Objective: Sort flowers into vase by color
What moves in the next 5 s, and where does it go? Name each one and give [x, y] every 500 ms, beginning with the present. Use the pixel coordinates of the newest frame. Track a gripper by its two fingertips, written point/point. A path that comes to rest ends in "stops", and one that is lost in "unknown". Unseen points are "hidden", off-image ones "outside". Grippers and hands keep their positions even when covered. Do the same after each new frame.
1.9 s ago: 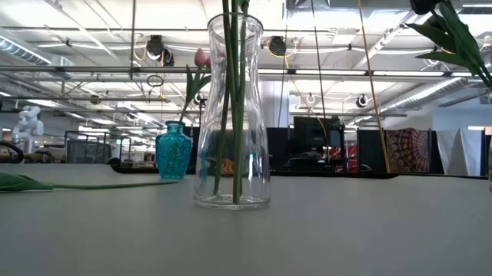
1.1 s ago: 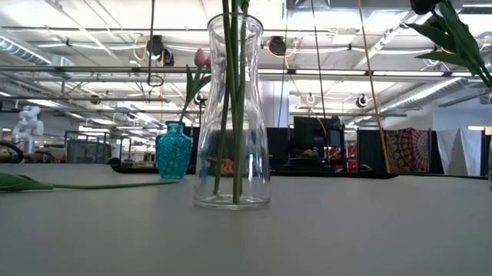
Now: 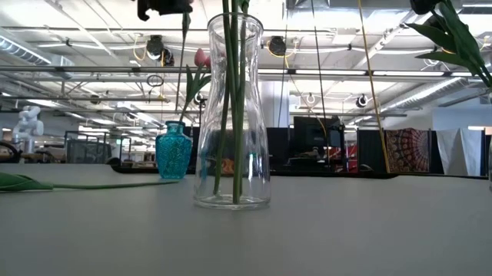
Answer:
pink tulip: [183, 48] [187, 54] [185, 57] [184, 63] [186, 67] [189, 69] [190, 79] [183, 79] stops
robot's left gripper: [189, 11]/[190, 10] [194, 22]/[195, 21] [193, 26]/[194, 26] [192, 31]/[192, 30] [193, 34]/[194, 34] [192, 34]/[197, 33] [187, 40]/[193, 38] [163, 25]/[170, 21] [153, 17]/[157, 7] [124, 42]/[129, 28] [98, 49]/[105, 34]

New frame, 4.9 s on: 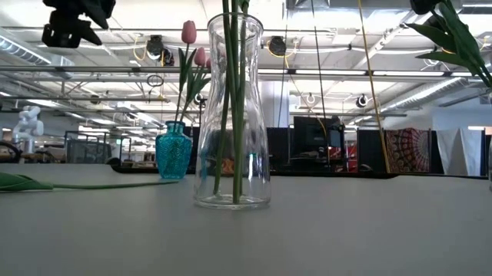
long green-stemmed tulip: [45, 185] [45, 185] [45, 185] [45, 185] [45, 185] [45, 185] [45, 185] [45, 185] [45, 168] [48, 97] [66, 5]
robot's left gripper: [100, 48]/[107, 34] [91, 63]/[96, 49] [63, 77]/[67, 63] [30, 95]/[30, 84] [10, 135]/[7, 134] [6, 158]/[2, 162] [5, 177]/outside [10, 182]/[8, 186] [4, 175]/[3, 175] [16, 112]/[15, 112] [76, 8]/[76, 7]

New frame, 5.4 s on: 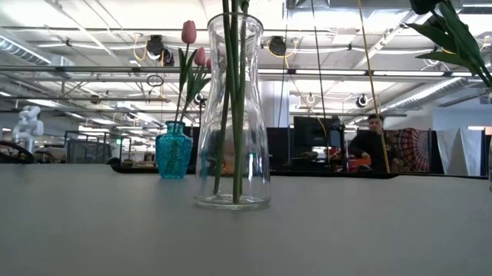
long green-stemmed tulip: hidden hidden hidden hidden [314, 6] [317, 6] [322, 9] [324, 12] [329, 12] stops

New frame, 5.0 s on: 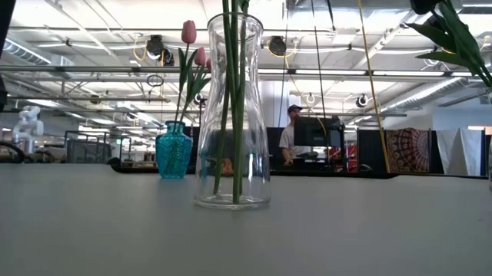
long green-stemmed tulip: [331, 12] [354, 6] hidden [305, 6] hidden [262, 3] hidden hidden hidden hidden hidden

